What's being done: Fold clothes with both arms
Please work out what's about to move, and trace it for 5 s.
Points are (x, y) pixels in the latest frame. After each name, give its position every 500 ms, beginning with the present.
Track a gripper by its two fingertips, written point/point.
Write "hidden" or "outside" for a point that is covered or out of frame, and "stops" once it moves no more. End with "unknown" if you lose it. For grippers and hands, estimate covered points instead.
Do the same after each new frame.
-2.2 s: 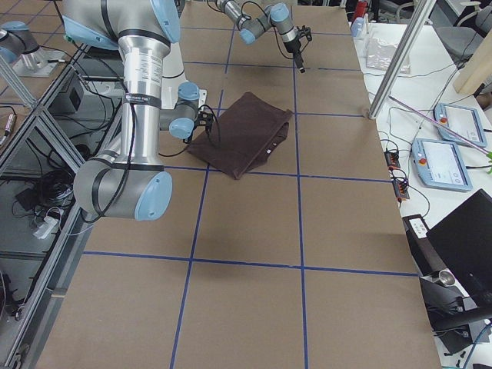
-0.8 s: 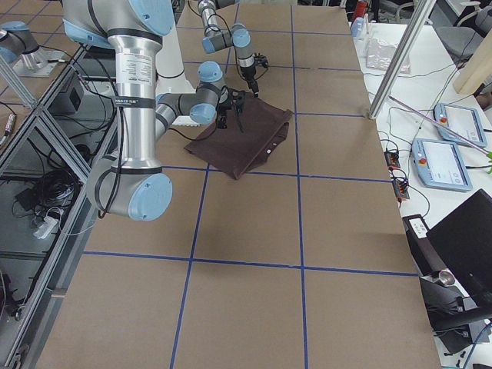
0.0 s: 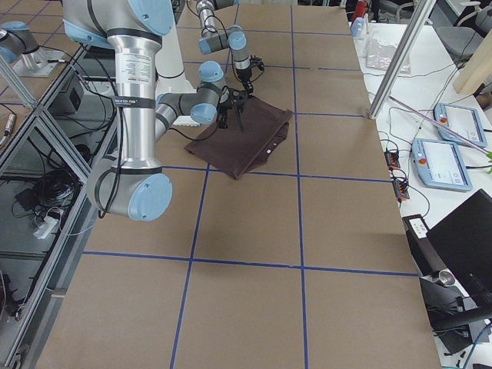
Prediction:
dark brown shirt: (243, 134) (245, 131) (248, 128) (265, 120) (279, 113) stops
robot's left gripper: (248, 94)/(251, 99) (248, 94)/(248, 94) (261, 87)/(261, 88) (294, 84)/(295, 84) (320, 92)/(320, 92) (324, 92)/(326, 97) (318, 83)/(321, 91) (304, 69)/(306, 77) (301, 66)/(303, 74) stops
robot's right gripper: (230, 110)/(226, 127) (230, 110)/(226, 127) (230, 110)/(226, 127) (230, 110)/(226, 128) (232, 111)/(228, 128) (234, 112)/(230, 129) (240, 117)/(236, 132) (245, 112)/(243, 125) (243, 117)/(242, 128) (239, 121)/(238, 132) (237, 123)/(236, 133)

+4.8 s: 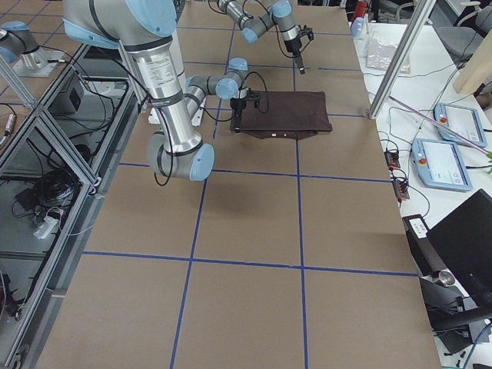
robot's right gripper: (237, 122)/(237, 133) (236, 124)/(235, 134) (236, 126)/(235, 136) (237, 129)/(237, 139) (236, 135)/(236, 145) (253, 120)/(253, 131) (275, 120)/(277, 130) (279, 125)/(281, 135) (281, 130)/(283, 140) (287, 141)/(290, 151) (297, 134)/(299, 147)

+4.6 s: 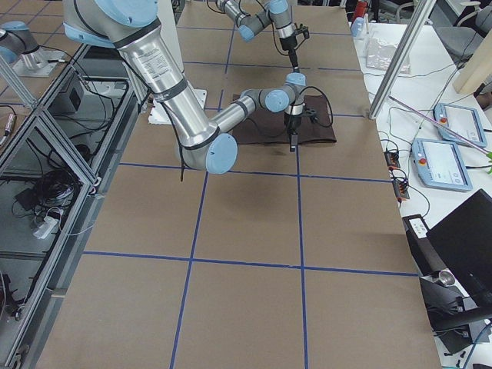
robot's left gripper: (296, 67)/(297, 73) (292, 64)/(293, 70) (275, 76)/(277, 82) (250, 85)/(254, 90) (236, 88)/(241, 94) (234, 93)/(239, 99) (235, 95)/(239, 100) (237, 98)/(237, 98) stops
robot's right gripper: (290, 140)/(293, 151) (297, 132)/(300, 145) (286, 121)/(287, 135) (266, 115)/(264, 130) (258, 111)/(255, 126) (257, 111)/(254, 126) (257, 111)/(254, 126) (257, 111)/(254, 126) (254, 114)/(250, 129) (247, 116)/(238, 128) (244, 123)/(232, 134)

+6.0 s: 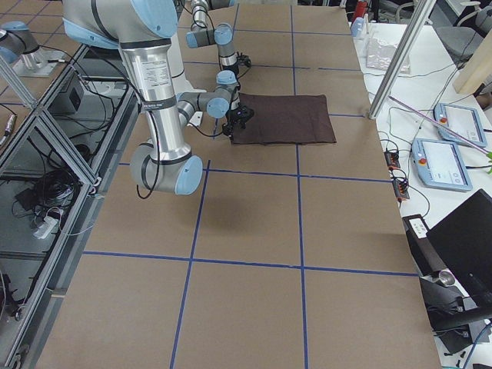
dark brown shirt: (282, 119) (283, 120) (284, 120) (277, 117) (269, 113) (262, 110) (264, 109) (268, 108) (271, 108) (275, 109) (280, 111)
robot's left gripper: (237, 96)/(237, 96) (237, 96)/(237, 96) (237, 96)/(237, 96) (237, 96)/(237, 96) (234, 89)/(234, 89) (219, 75)/(219, 75) (223, 72)/(223, 72) (248, 73)/(249, 74) (259, 76)/(259, 76) (270, 78)/(270, 78) (296, 73)/(300, 78)
robot's right gripper: (243, 129)/(232, 139) (242, 130)/(233, 138) (241, 132)/(238, 135) (241, 130)/(241, 130) (237, 123)/(236, 124) (222, 113)/(222, 114) (233, 105)/(233, 105) (258, 105)/(258, 105) (271, 105)/(270, 106) (283, 109)/(282, 110) (308, 112)/(302, 118)

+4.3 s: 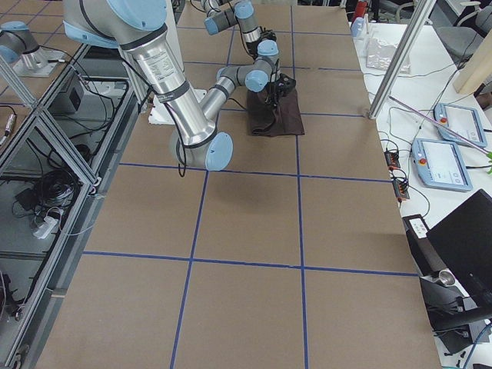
robot's left gripper: (265, 76)/(265, 76) (289, 79)/(291, 81) (304, 63)/(310, 71) (304, 62)/(307, 69) (305, 60)/(308, 67) (306, 57)/(309, 64) (307, 55)/(310, 63) (307, 54)/(310, 61) (309, 49)/(312, 56) (307, 52)/(309, 58) (302, 72)/(305, 79)
robot's right gripper: (277, 107)/(276, 108) (300, 111)/(296, 116) (317, 109)/(308, 120) (304, 97)/(297, 110) (273, 95)/(270, 106) (269, 99)/(269, 110) (273, 104)/(274, 115) (291, 107)/(293, 118) (314, 111)/(316, 121) (329, 109)/(331, 122) (330, 117)/(330, 132)

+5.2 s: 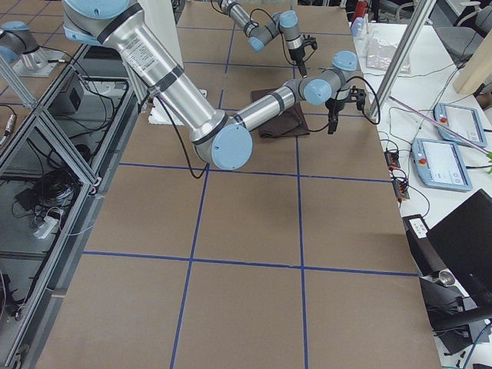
dark brown shirt: (279, 112) (279, 112) (279, 112) (284, 109) (288, 106) stops
robot's left gripper: (301, 77)/(304, 84) (298, 87)/(300, 92) (296, 90)/(298, 94) (298, 92)/(298, 92) (308, 82)/(308, 82) (309, 79)/(310, 83) (309, 78)/(312, 85) (311, 82)/(313, 86) stops

